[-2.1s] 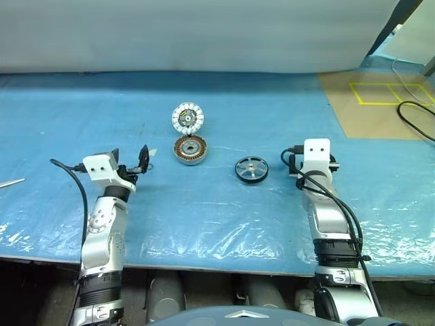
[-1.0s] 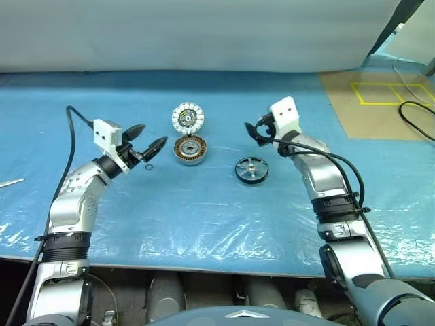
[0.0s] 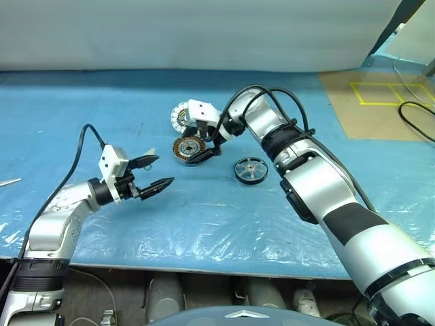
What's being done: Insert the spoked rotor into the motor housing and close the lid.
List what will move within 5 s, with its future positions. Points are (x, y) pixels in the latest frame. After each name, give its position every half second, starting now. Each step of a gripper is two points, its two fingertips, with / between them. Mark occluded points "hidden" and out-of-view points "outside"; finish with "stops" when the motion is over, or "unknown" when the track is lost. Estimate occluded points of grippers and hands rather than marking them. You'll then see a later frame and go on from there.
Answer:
motor housing with copper coils: (190, 150) (190, 150) (190, 150) (190, 152) (189, 161) (199, 175) (200, 184) (201, 185) stops
round lid with circuit board: (188, 118) (188, 118) (188, 118) (186, 120) (179, 126) (191, 143) (192, 149) stops
left gripper: (160, 157)/(174, 178) (159, 162)/(175, 182) (157, 166)/(175, 185) (158, 165)/(176, 184) (157, 160)/(175, 178) (161, 158)/(178, 177) (165, 159)/(182, 178) (167, 164)/(183, 182) (160, 161)/(177, 179) (133, 146)/(154, 161) (139, 154)/(159, 165)
right gripper: (182, 135)/(186, 163) (184, 143)/(189, 168) (186, 150)/(192, 171) (191, 157)/(196, 169) (192, 162)/(198, 173) (200, 173)/(206, 187) (200, 181)/(205, 196) (190, 172)/(194, 191) (192, 159)/(192, 179) (235, 146)/(226, 158) (238, 147)/(226, 157)

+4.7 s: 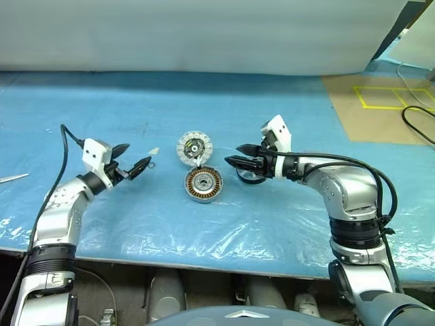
small dark washer: (152, 166) (152, 166) (152, 166) (152, 166) (152, 166) (153, 167) (153, 168) (174, 166) (194, 175) (204, 182) (205, 182)
left gripper: (130, 145)/(152, 157) (145, 160)/(164, 170) (147, 158)/(163, 167) (148, 158)/(162, 165) (146, 160)/(160, 168) (152, 164)/(156, 166) (151, 164)/(156, 167) (173, 161)/(177, 167) (192, 170)/(195, 177) (202, 177)/(205, 184) (205, 178)/(207, 184)
right gripper: (236, 148)/(224, 159) (240, 146)/(227, 156) (239, 148)/(226, 158) (238, 150)/(225, 160) (238, 151)/(225, 161) (237, 151)/(224, 162) (237, 151)/(224, 162) (244, 163)/(234, 177) (243, 170)/(235, 187) (243, 172)/(235, 188) (247, 170)/(238, 186)

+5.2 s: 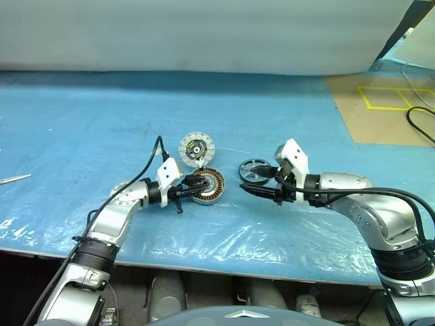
left gripper: (205, 177)/(208, 184) (207, 176)/(211, 185) (207, 174)/(212, 187) (205, 171)/(211, 186) (189, 177)/(196, 191) (177, 182)/(186, 195) (175, 183)/(184, 196) (179, 183)/(188, 196) stops
right gripper: (249, 169)/(239, 185) (249, 171)/(240, 187) (249, 172)/(239, 188) (249, 173)/(239, 188) (220, 173)/(215, 181) (203, 173)/(201, 178) (198, 180)/(196, 185) (202, 177)/(200, 181) stops

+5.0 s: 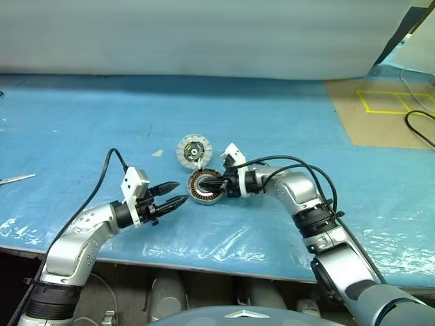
black-rimmed spoked rotor: (256, 173) (254, 174) (254, 174) (254, 174) (255, 173) (252, 172) (251, 171) (250, 171) (251, 173) (248, 173) (230, 173)
left gripper: (180, 183)/(189, 196) (180, 182)/(189, 195) (176, 180)/(185, 193) (183, 178)/(191, 191) (186, 185)/(194, 198) (186, 188)/(195, 201) (186, 191)/(196, 204) (187, 191)/(196, 204) (187, 191)/(196, 204) (185, 189)/(194, 202) (177, 184)/(187, 198)
right gripper: (202, 181)/(199, 185) (204, 171)/(202, 174) (227, 161)/(225, 167) (238, 152)/(239, 172) (247, 148)/(248, 167) (252, 143)/(262, 163) (240, 150)/(254, 169) (243, 155)/(258, 173) (246, 163)/(260, 179) (245, 164)/(253, 176) (227, 163)/(236, 176)

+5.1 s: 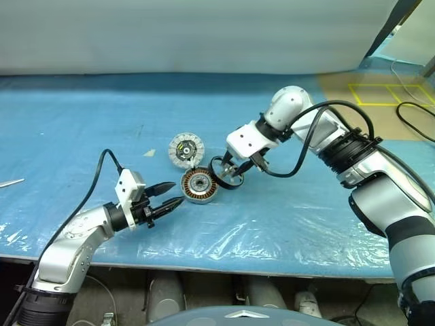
black-rimmed spoked rotor: (226, 173) (209, 177) (201, 172) (199, 175) (203, 177) (204, 176) (204, 177) (200, 179) (196, 180) stops
right gripper: (223, 163)/(232, 176) (207, 166)/(217, 180) (199, 162)/(208, 175) (199, 165)/(204, 179) (204, 169)/(206, 183) (205, 168)/(207, 181) (205, 167)/(207, 182) (206, 167)/(207, 185) (199, 160)/(200, 181) (194, 158)/(195, 178) (195, 163)/(194, 180)

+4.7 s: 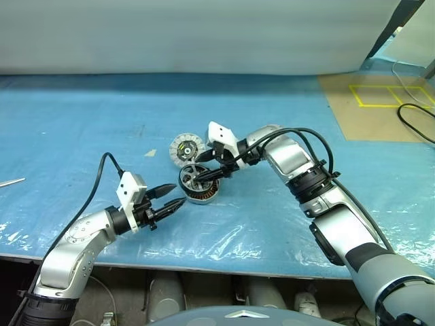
right gripper: (194, 160)/(194, 179) (196, 166)/(194, 180) (197, 169)/(194, 181) (205, 168)/(205, 179) (203, 171)/(201, 183) (205, 173)/(203, 184) (200, 169)/(199, 183) (196, 165)/(195, 182) (195, 165)/(194, 183) (197, 171)/(196, 189) (198, 174)/(196, 190)

